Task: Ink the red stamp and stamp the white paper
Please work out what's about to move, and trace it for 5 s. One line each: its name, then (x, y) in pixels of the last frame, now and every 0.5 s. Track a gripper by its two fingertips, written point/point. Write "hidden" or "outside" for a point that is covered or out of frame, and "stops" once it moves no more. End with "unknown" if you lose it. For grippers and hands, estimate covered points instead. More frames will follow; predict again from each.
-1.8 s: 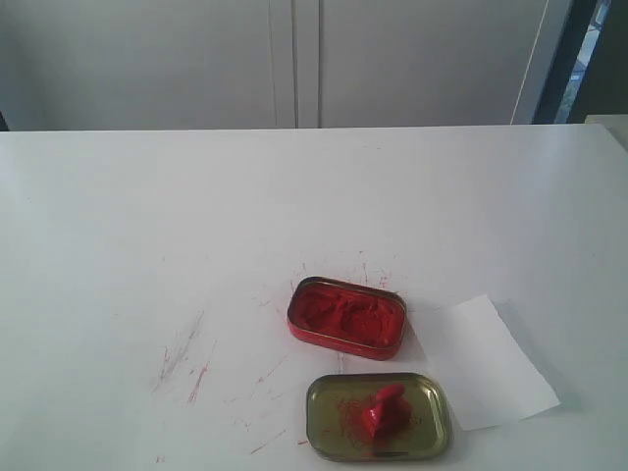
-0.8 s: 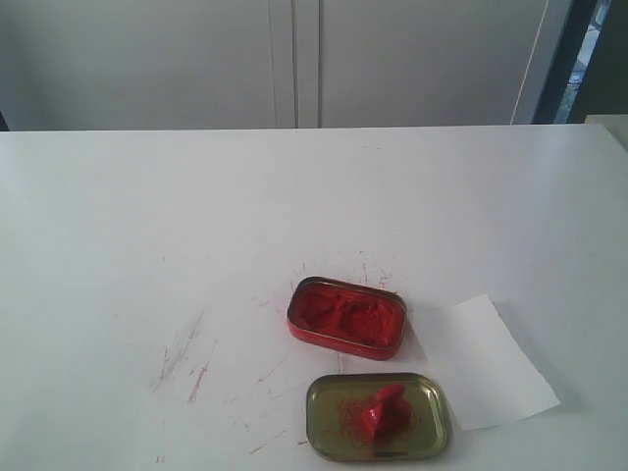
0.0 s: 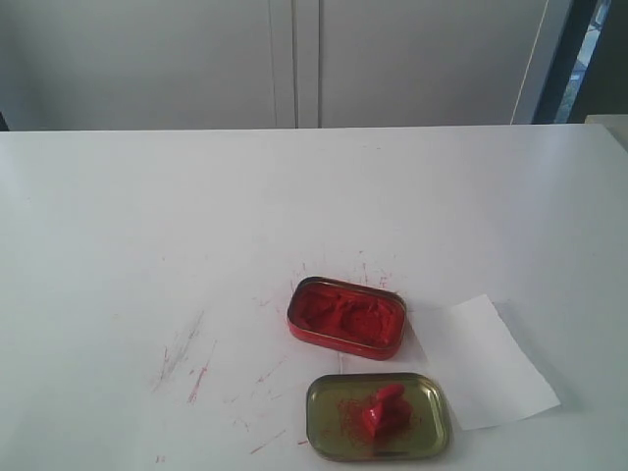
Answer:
robot's right gripper: outside outside outside outside outside outside (565, 360)/(565, 360) (506, 344)/(506, 344) (428, 346)/(428, 346) (384, 371)/(383, 370) (398, 409)/(385, 376)

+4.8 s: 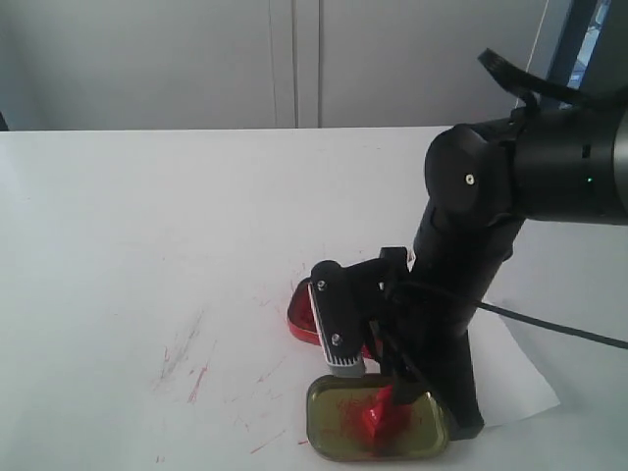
red stamp: (385, 411) (385, 411) (385, 411) (385, 412) (383, 400) (376, 374) hidden (365, 297) (367, 306) (367, 310) (365, 314)
robot's right gripper: (399, 409)/(388, 378) (398, 413)/(385, 380) (387, 428)/(376, 396) (385, 427)/(380, 412) (381, 414)/(377, 401) (369, 383)/(370, 371) (345, 308)/(351, 299) (345, 288)/(351, 280) (352, 313)/(358, 306) (355, 318)/(361, 311) (355, 333)/(360, 326)

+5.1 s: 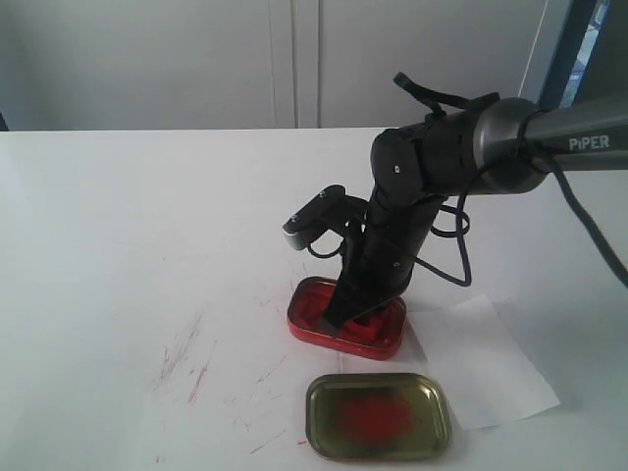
red stamp: (365, 315) (364, 309) (362, 303) (364, 305) (370, 313) (383, 314) (430, 337) (470, 356) (472, 347) (474, 349) (477, 350)
red ink paste tin: (346, 317) (345, 311) (343, 304) (343, 305) (345, 310) stops
robot's right gripper: (355, 335)/(360, 328) (353, 326)/(359, 319) (351, 306)/(357, 298) (355, 310)/(360, 303) (360, 318)/(366, 311) (375, 316)/(382, 309) (417, 342)/(425, 336) (463, 363)/(472, 358) (461, 349)/(470, 344) (457, 352)/(467, 347) (468, 350)/(477, 346)

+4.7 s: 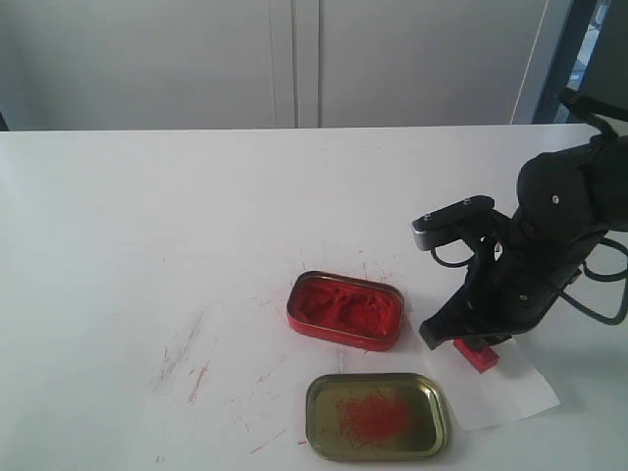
white paper: (481, 361) (481, 361) (478, 359) (473, 353) (470, 349) (469, 347) (469, 347) (469, 347) (469, 346) (469, 346) (478, 352)
robot's right gripper: (464, 349)/(473, 345) (468, 353)/(477, 349) (465, 359)/(475, 355) (460, 364)/(470, 361) (460, 364)/(469, 361) (460, 365)/(469, 362) (460, 365)/(469, 361) (460, 365)/(469, 361) (460, 365)/(468, 360) (459, 363)/(467, 358) (462, 356)/(471, 350)

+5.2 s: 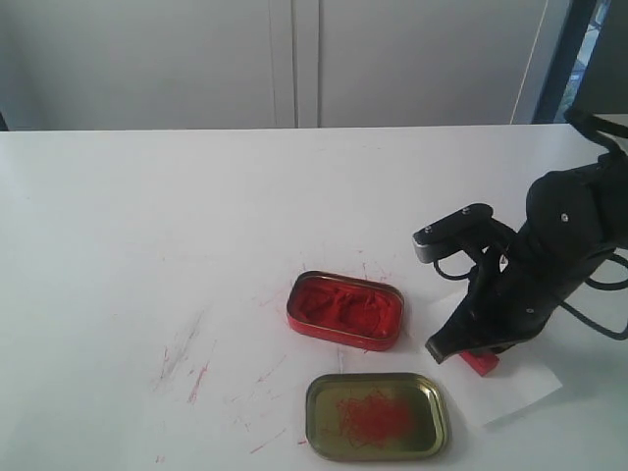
red stamp: (479, 351) (473, 339) (471, 341) (467, 337) (465, 329) (466, 318) (459, 305) (439, 286) (402, 257) (349, 262) (307, 278)
white paper: (483, 355) (477, 342) (474, 344) (470, 339) stops
robot's right gripper: (467, 354)/(475, 349) (460, 342)/(469, 336) (458, 343)/(466, 338) (451, 338)/(459, 332) (451, 336)/(459, 330) (451, 323)/(459, 318) (445, 309)/(455, 305) (426, 295)/(436, 292) (389, 259)/(399, 257) (339, 258)/(347, 258) (297, 278)/(305, 279)

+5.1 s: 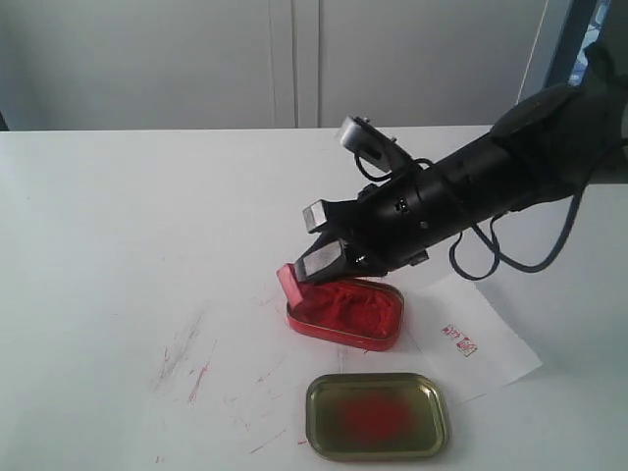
red stamp: (299, 282) (248, 334) (245, 355) (251, 365) (258, 365) (271, 368) (285, 367) (289, 370) stops
robot's right gripper: (289, 282)/(297, 283) (234, 332)/(243, 333) (231, 354)/(240, 355) (234, 364)/(244, 366) (238, 364)/(251, 366) (256, 372)/(270, 373) (274, 371)/(302, 369) (284, 356)/(326, 351) (314, 323)/(316, 322) (341, 308)/(342, 308) (426, 291)/(426, 291)

